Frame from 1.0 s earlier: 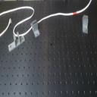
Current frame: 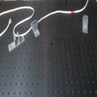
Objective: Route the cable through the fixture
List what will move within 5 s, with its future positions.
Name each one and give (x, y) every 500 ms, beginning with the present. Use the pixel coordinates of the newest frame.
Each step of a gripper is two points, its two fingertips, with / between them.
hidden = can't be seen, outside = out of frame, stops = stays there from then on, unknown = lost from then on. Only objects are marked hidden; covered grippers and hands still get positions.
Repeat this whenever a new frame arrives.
white cable with red band: (35, 17) (38, 16) (38, 16) (39, 16) (41, 16) stops
robot gripper: outside (93, 8)/(93, 6) (88, 12)/(88, 10) (84, 14)/(84, 12) (80, 16)/(81, 14) (80, 16)/(81, 14) (79, 18)/(79, 16) (79, 18)/(80, 16) (78, 18)/(78, 17) (76, 19)/(77, 17) (77, 20)/(77, 18)

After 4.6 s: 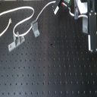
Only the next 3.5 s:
robot gripper: (76, 19)/(76, 17) (77, 21)/(78, 19) (78, 22)/(78, 20) (78, 22)/(78, 20) (77, 22)/(78, 20) (77, 22)/(77, 20) (76, 24)/(76, 22) (75, 25)/(75, 23)

